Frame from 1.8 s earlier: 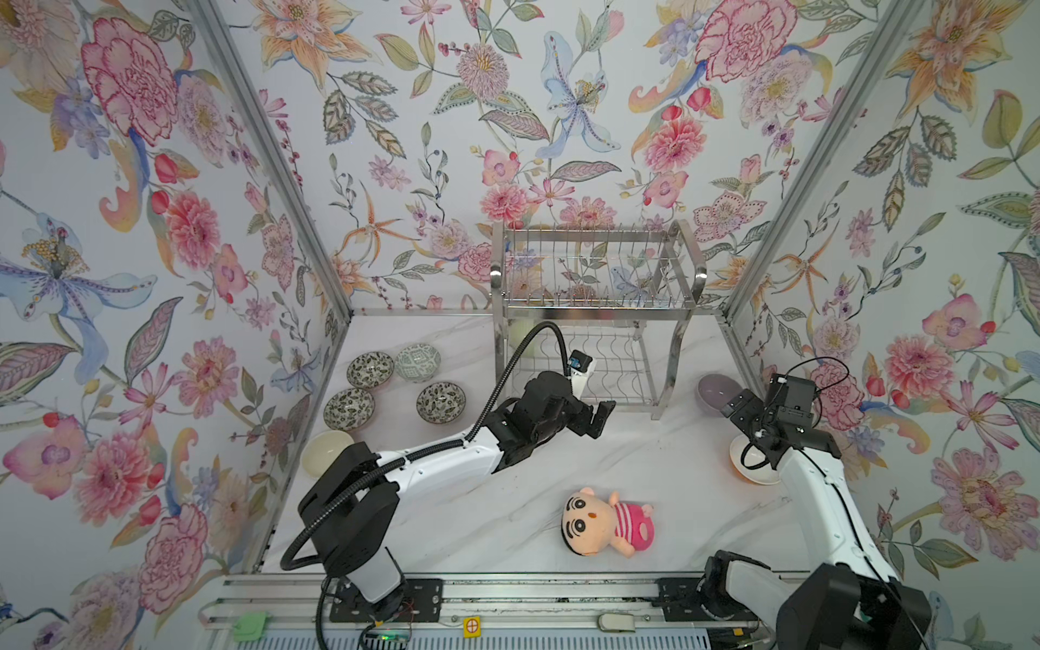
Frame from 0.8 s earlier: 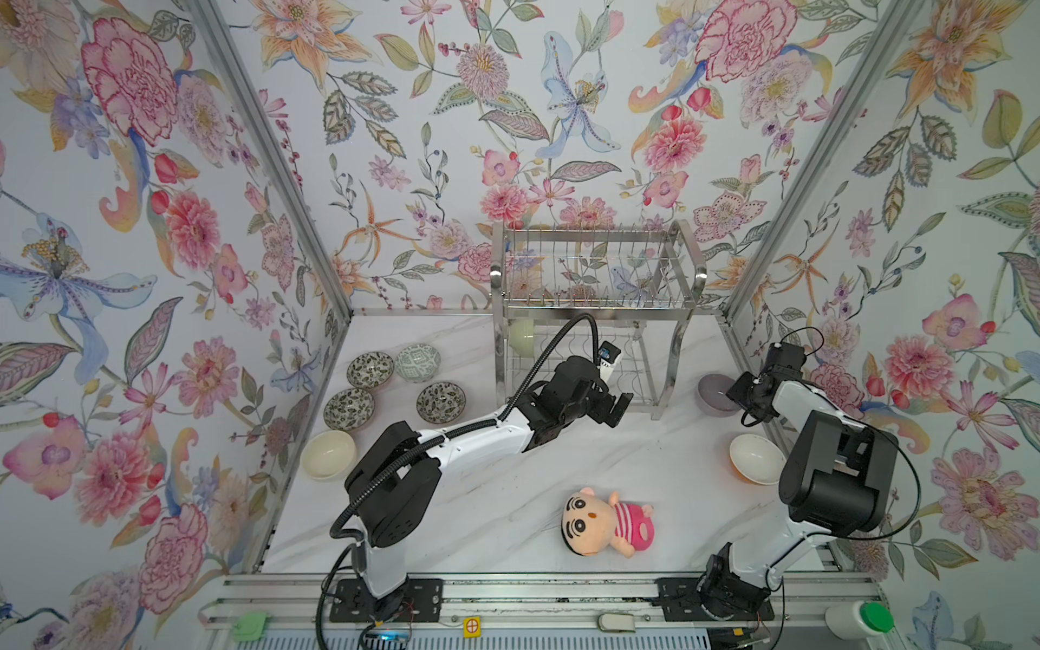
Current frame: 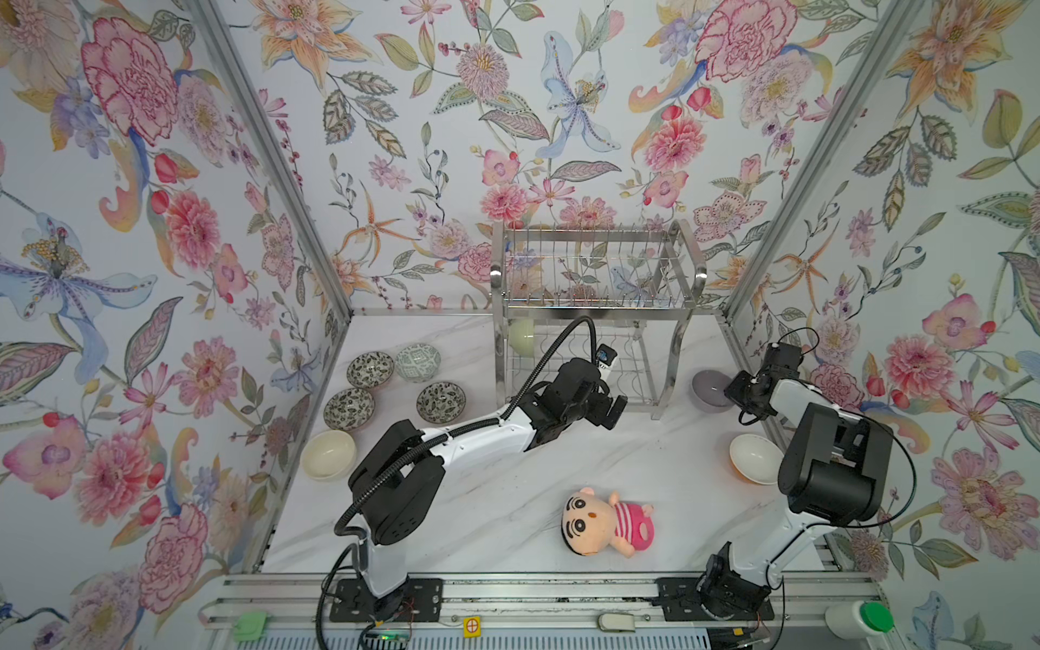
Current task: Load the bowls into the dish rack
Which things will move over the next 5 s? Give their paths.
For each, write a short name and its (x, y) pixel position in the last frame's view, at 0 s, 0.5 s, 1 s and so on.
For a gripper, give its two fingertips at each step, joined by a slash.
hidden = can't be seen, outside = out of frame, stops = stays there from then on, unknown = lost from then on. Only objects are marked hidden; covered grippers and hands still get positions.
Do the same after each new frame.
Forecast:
lavender bowl: (712, 390) (712, 383) (716, 381) (717, 381) (702, 385) (671, 402) (610, 432) (569, 442) (569, 442) (569, 442) hidden
robot's left gripper: (589, 376)/(626, 400) (576, 373)/(615, 395) (572, 372)/(611, 394) (568, 375)/(609, 394) (560, 381)/(601, 402) (545, 402)/(583, 424) (513, 413)/(552, 431) (500, 422)/(539, 434) (506, 420)/(544, 430) (480, 446)/(513, 444) (479, 450)/(511, 447)
robot's right gripper: (733, 394)/(738, 398) (732, 397)/(734, 398) (735, 395)/(736, 396) (740, 391)/(742, 392) (742, 389)/(744, 391) (693, 407)/(695, 407) (629, 424)/(631, 424) (591, 436)/(593, 436) (583, 427)/(597, 424) (546, 433)/(565, 427) (541, 454)/(552, 450)

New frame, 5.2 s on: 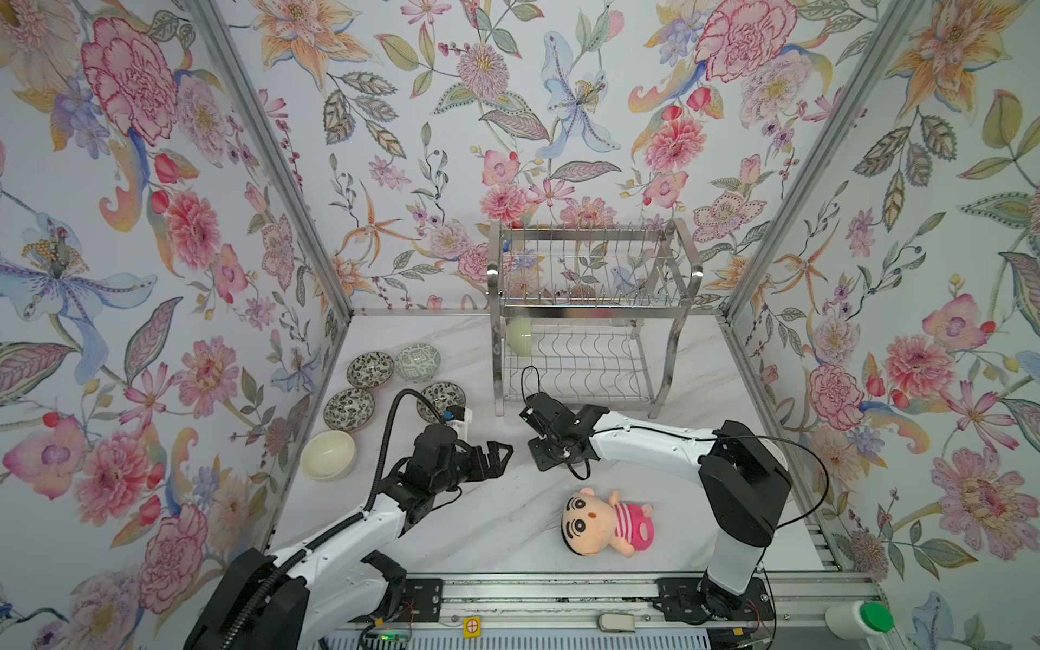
lavender bowl: hidden (549, 426) (569, 383) (571, 368) (559, 358) (554, 348) (550, 340) stops
robot's left gripper: (479, 453)/(511, 449) (487, 428)/(519, 427) (501, 406)/(535, 410) (513, 396)/(548, 403) (519, 391)/(554, 399) (517, 381)/(554, 392) stops
robot's right gripper: (543, 453)/(545, 452) (530, 436)/(532, 436) (546, 388)/(547, 388) (556, 368)/(557, 368) (553, 348)/(554, 349) (548, 333)/(549, 334) (544, 322)/(544, 323) stops

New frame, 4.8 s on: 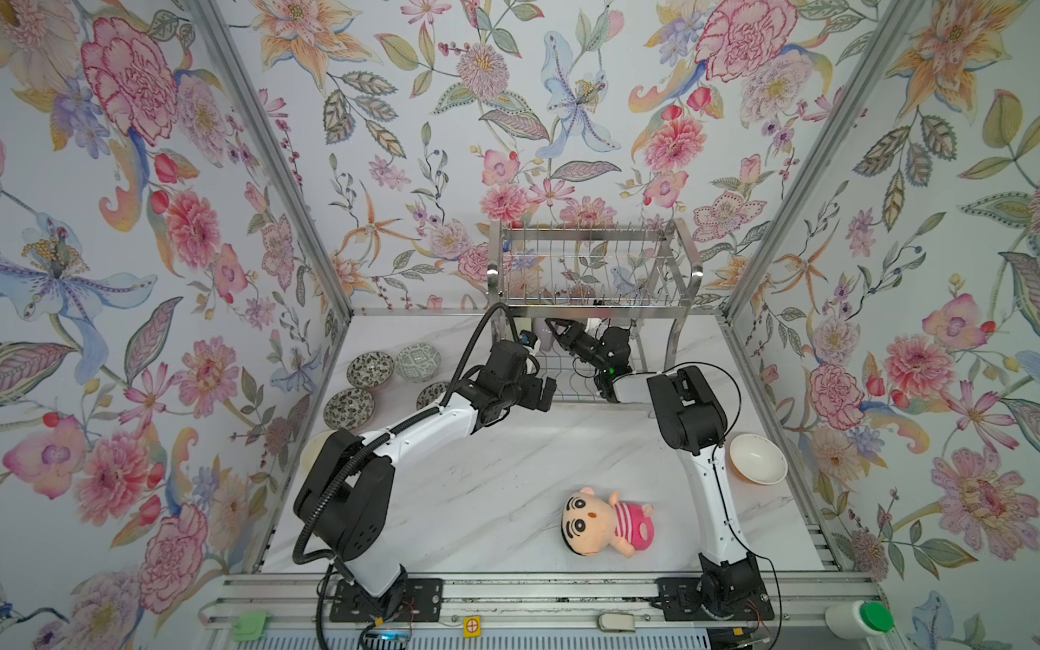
robot's left gripper: (518, 375)/(555, 387) (511, 369)/(549, 384) (510, 360)/(548, 377) (509, 360)/(547, 376) (506, 363)/(545, 379) (502, 363)/(541, 380) (489, 366)/(530, 382) (456, 376)/(499, 387) (384, 399)/(428, 389) (347, 440)/(386, 419) (340, 450)/(370, 430)
robot's right gripper: (546, 319)/(548, 321) (546, 319)/(548, 322) (547, 322)/(548, 325) (547, 326)/(550, 330) (548, 328)/(552, 333) (552, 328)/(557, 334) (558, 337)/(564, 345) (562, 347)/(574, 353) (523, 385)/(550, 376) (471, 414)/(497, 384) (457, 427)/(481, 395)

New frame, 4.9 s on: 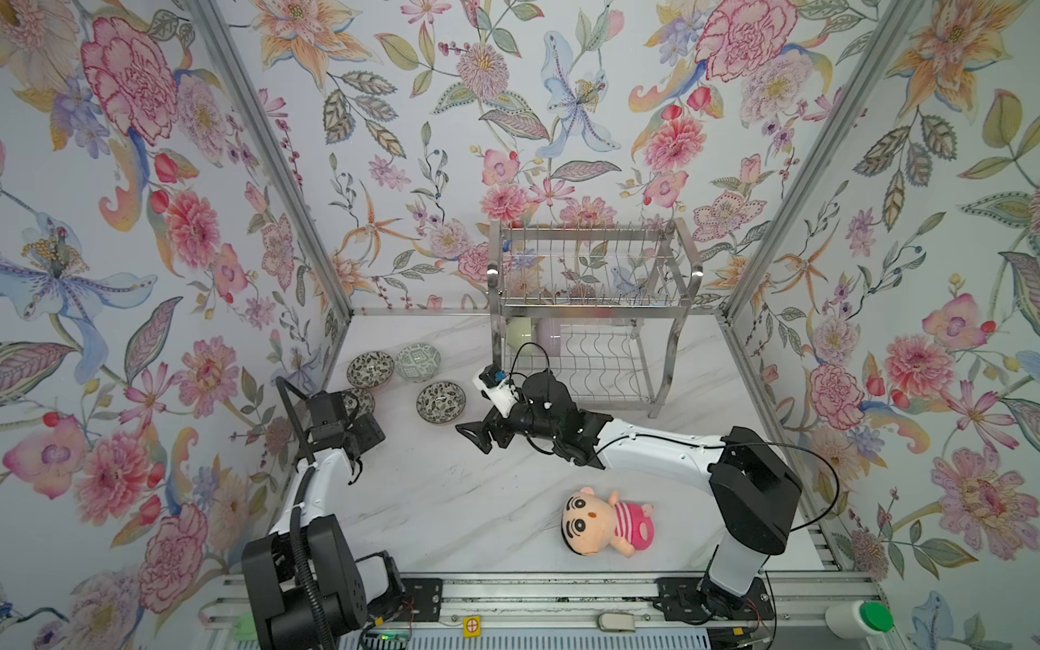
robot's left gripper: (340, 448)/(372, 429) (347, 451)/(369, 438) (353, 449)/(363, 443) (355, 443)/(360, 441) (357, 441)/(361, 439) (370, 442)/(373, 440) (414, 444)/(417, 442) (490, 425)/(494, 425) (539, 433)/(542, 434) (552, 437)/(556, 438) (559, 443)/(563, 445)
robot's right gripper: (457, 427)/(482, 395) (462, 424)/(487, 393) (479, 417)/(506, 389) (488, 405)/(517, 379) (491, 404)/(520, 377) (498, 404)/(528, 377) (515, 400)/(545, 376) (548, 394)/(581, 375) (602, 386)/(637, 380) (622, 385)/(658, 384) (629, 390)/(666, 391)

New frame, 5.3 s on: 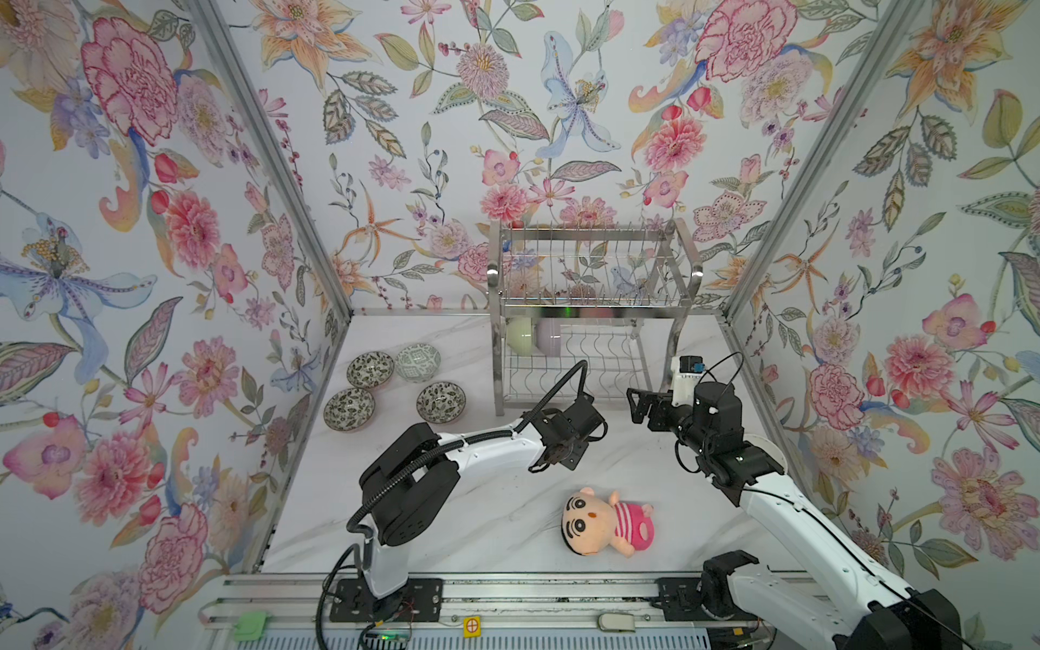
cream bowl: hidden hidden hidden (543, 431) hidden hidden hidden hidden (558, 404) (590, 367) (593, 362)
robot's left gripper: (562, 441)/(568, 445) (555, 423)/(583, 439) (507, 394)/(550, 412) (447, 417)/(487, 419) (445, 436)/(480, 429) (454, 443)/(485, 435) (458, 448)/(487, 440) (462, 442)/(490, 437) (497, 428)/(529, 436) (512, 402)/(548, 421) (520, 381)/(556, 405)
robot's right gripper: (629, 391)/(666, 393) (633, 386)/(671, 390) (629, 376)/(666, 382) (550, 400)/(589, 395) (506, 424)/(541, 411) (511, 440)/(529, 431) (514, 443)/(520, 439) (519, 441)/(521, 440) (538, 409)/(540, 409) (576, 366)/(578, 366) (580, 357)/(581, 357)

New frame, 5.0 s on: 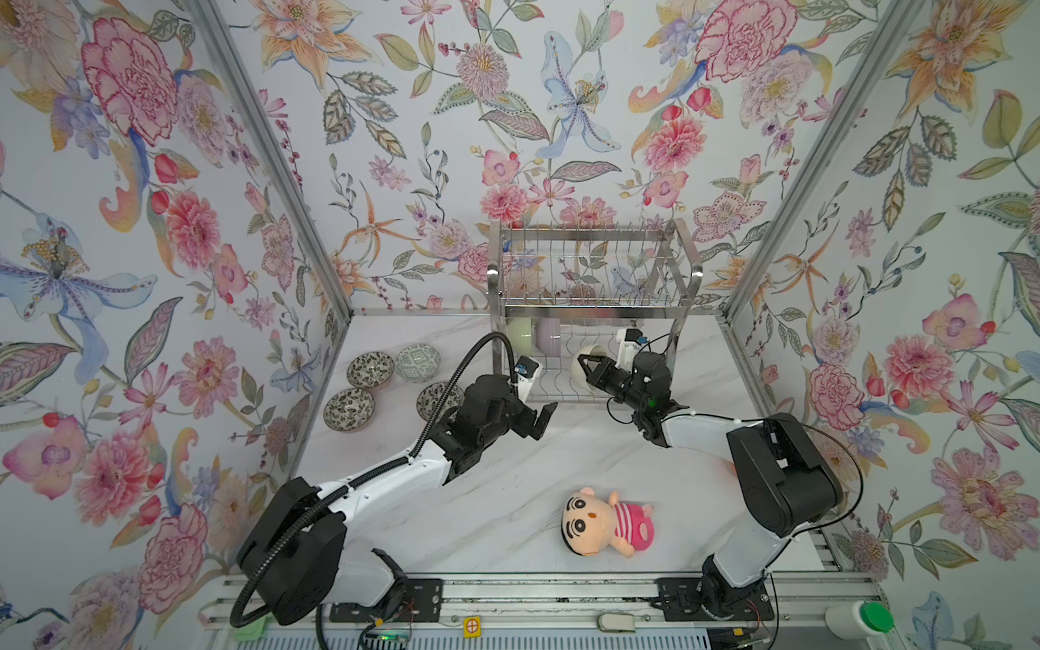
cream bowl: (593, 362) (590, 351) (581, 342) stops
robot's left gripper: (520, 381)/(556, 405) (528, 365)/(563, 392) (531, 359)/(565, 387) (529, 358)/(561, 387) (535, 347)/(567, 377) (534, 347)/(565, 377) (532, 347)/(564, 376) (530, 351)/(562, 380) (525, 352)/(558, 382) (518, 357)/(553, 386) (512, 360)/(548, 387)
robot's right gripper: (580, 357)/(581, 357) (584, 339)/(585, 340) (578, 330)/(578, 331) (575, 321)/(575, 322) (574, 318)/(574, 319) (573, 317)/(573, 318) (573, 320)/(574, 322) (582, 323)/(583, 326) stops

